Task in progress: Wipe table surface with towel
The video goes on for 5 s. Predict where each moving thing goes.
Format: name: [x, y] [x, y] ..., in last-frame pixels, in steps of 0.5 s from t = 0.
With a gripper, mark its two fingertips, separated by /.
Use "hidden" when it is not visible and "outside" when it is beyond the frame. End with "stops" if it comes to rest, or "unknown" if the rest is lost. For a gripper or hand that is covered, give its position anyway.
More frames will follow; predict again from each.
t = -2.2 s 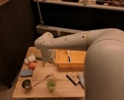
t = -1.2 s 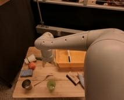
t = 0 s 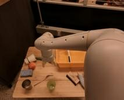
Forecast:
robot's right gripper: [43, 66]/[55, 64] [44, 61]/[56, 60] [53, 45]/[65, 46] [67, 47]/[80, 49] [82, 53]/[95, 58] [87, 55]/[101, 61] [87, 55]/[101, 61] [87, 55]/[100, 61] [84, 66]/[97, 72] [88, 81]/[101, 87] [91, 85]/[102, 95]

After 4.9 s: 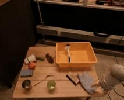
robot's right gripper: [91, 86]/[102, 95] [88, 83]/[98, 91] [84, 79]/[94, 84] [84, 79]/[94, 84] [83, 79]/[93, 83] [81, 79]/[91, 81] [78, 79]/[88, 78] [77, 77]/[87, 76] [84, 79]/[93, 77] [83, 84]/[92, 80] [81, 85]/[89, 81]

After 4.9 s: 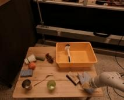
blue-gray towel: [88, 83] [88, 83] [86, 83] [84, 81] [80, 78] [76, 80] [76, 86] [81, 86] [84, 78] [80, 76] [78, 80]
robot's right gripper: [81, 86]/[90, 81] [77, 83]/[85, 79] [79, 82]/[81, 81] [80, 80]/[81, 80] [76, 74]/[77, 73] [71, 78]/[72, 77] [73, 88]/[73, 87] [80, 86]/[80, 86] [83, 77]/[84, 77] [77, 74]/[77, 73] [74, 80]/[74, 80]

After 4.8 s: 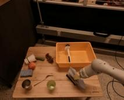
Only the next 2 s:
blue-gray towel: [77, 78] [79, 82] [84, 83] [88, 78] [87, 75]
robot's right gripper: [74, 77]/[74, 77] [77, 84]/[77, 84] [83, 84]/[84, 84] [87, 77]/[88, 77] [80, 71]/[81, 71]

